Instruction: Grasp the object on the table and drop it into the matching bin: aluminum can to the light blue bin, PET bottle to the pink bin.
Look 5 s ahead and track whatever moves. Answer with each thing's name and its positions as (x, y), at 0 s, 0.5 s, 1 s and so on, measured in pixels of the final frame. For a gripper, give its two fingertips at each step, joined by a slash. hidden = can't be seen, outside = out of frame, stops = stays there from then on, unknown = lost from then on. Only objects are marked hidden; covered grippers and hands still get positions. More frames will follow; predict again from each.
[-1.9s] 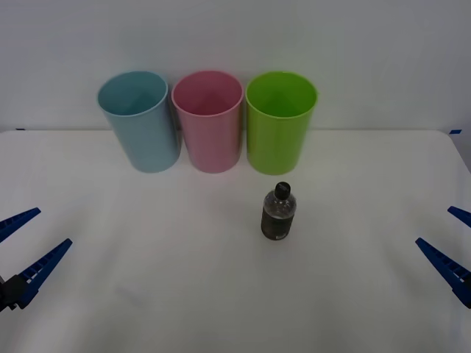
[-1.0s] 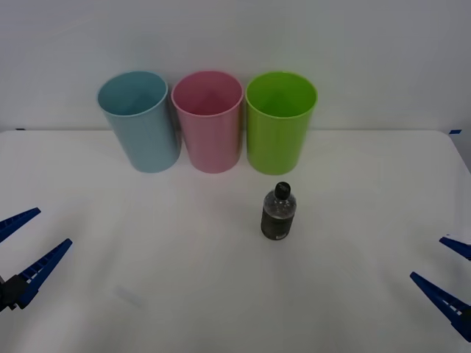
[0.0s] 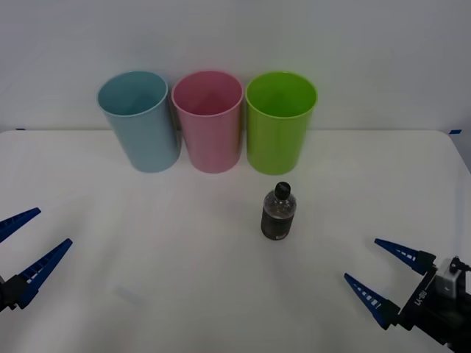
PET bottle with black cap: (278, 213) (278, 213) (278, 213) (278, 213) (278, 213) (279, 213) (280, 213) (279, 213) (283, 198) (297, 176) (307, 149)
robot's right gripper: (350, 274)/(378, 242) (315, 260)/(345, 232) (291, 244)/(324, 219) (276, 233)/(310, 212) (263, 223)/(298, 203) (256, 216)/(292, 197) (259, 213)/(287, 198) (269, 207)/(277, 203) (269, 195)/(277, 191) (281, 170)/(290, 165) (292, 143)/(300, 139)

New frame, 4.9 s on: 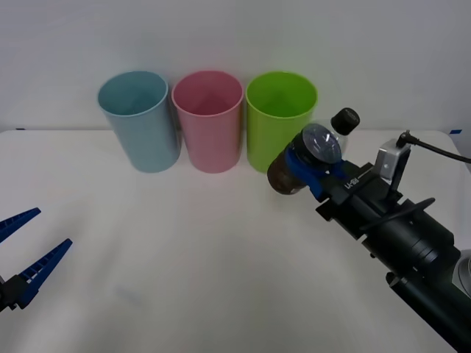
PET bottle with black cap: (309, 154) (295, 118) (257, 85) (240, 74) (223, 63) (207, 55) (206, 84) (206, 110) hidden hidden (213, 121)
robot's right gripper: (292, 147)/(300, 143) (278, 111)/(286, 108) (241, 80)/(250, 77) (210, 61)/(219, 59) (197, 49)/(207, 48) (196, 49)/(205, 48) (183, 52)/(216, 48) (189, 65)/(230, 57) (222, 95)/(261, 81) (263, 133)/(300, 115) (301, 172)/(339, 150)

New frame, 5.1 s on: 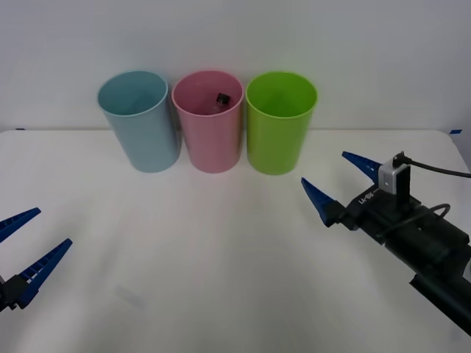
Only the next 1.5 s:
robot's right gripper: (305, 178)/(343, 154) (332, 215)/(368, 185) (358, 249)/(392, 217) (376, 279)/(410, 244)

